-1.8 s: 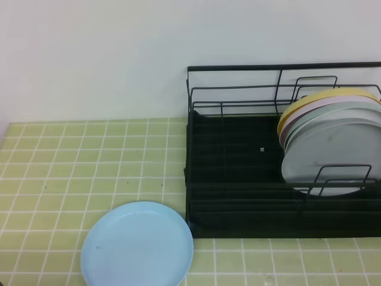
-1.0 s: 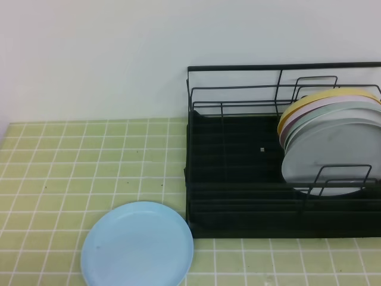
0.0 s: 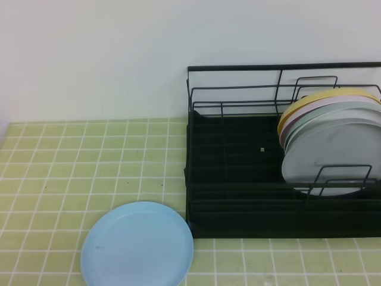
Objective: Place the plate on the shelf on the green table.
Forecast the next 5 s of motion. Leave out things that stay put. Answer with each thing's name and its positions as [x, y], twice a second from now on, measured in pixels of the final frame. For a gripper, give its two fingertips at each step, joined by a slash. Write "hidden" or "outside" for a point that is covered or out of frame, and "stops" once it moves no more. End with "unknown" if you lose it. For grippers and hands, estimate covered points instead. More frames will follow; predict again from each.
light blue plate: [138, 247] [138, 247] [138, 247] [138, 247] [137, 247] [137, 251] [116, 238] [161, 229] [224, 232] [254, 247] [257, 248]
left gripper: outside [71, 259]/[65, 282] [90, 220]/[84, 245] [97, 222]/[90, 248] [102, 224]/[92, 251] [100, 219]/[89, 251] [77, 200]/[65, 228] [106, 196]/[98, 214] [153, 201]/[148, 213] [179, 212]/[173, 225] [195, 206]/[191, 222]
right gripper: outside outside outside outside outside outside outside outside [347, 261]/[351, 243] [346, 261]/[349, 243] [346, 248]/[351, 240]

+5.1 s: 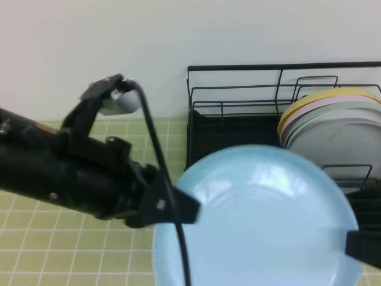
light blue plate: [257, 247] [294, 251] [328, 196] [356, 150] [354, 145] [353, 133] [353, 122] [351, 132] [344, 153] [338, 167] [341, 165]
left gripper: [198, 204]/[194, 220] [230, 213]/[227, 232] [198, 193]/[180, 220] [161, 177]/[133, 212] [105, 179]/[91, 226] [71, 181]/[66, 234] [71, 183]/[66, 235] [71, 191]/[66, 242] [71, 197]/[65, 249] stops
right gripper: [346, 244]/[351, 240] [362, 231]/[366, 228] outside outside outside outside outside outside outside outside outside

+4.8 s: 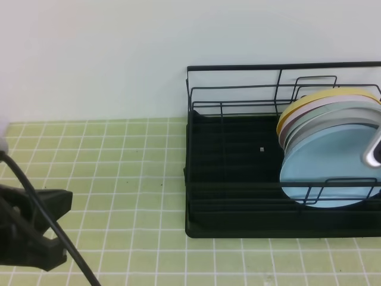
light blue plate: [339, 166] [344, 164] [349, 161] [352, 161] [346, 167] [341, 174] [341, 173] stops
left gripper: [71, 197]/[65, 250] [71, 201]/[65, 252] [71, 204]/[65, 254] [71, 207]/[65, 256] [70, 207]/[64, 256] [70, 207]/[64, 256] [74, 206]/[69, 257] [78, 205]/[74, 257] [85, 213]/[83, 260] [91, 223]/[90, 264] [83, 229]/[79, 270]

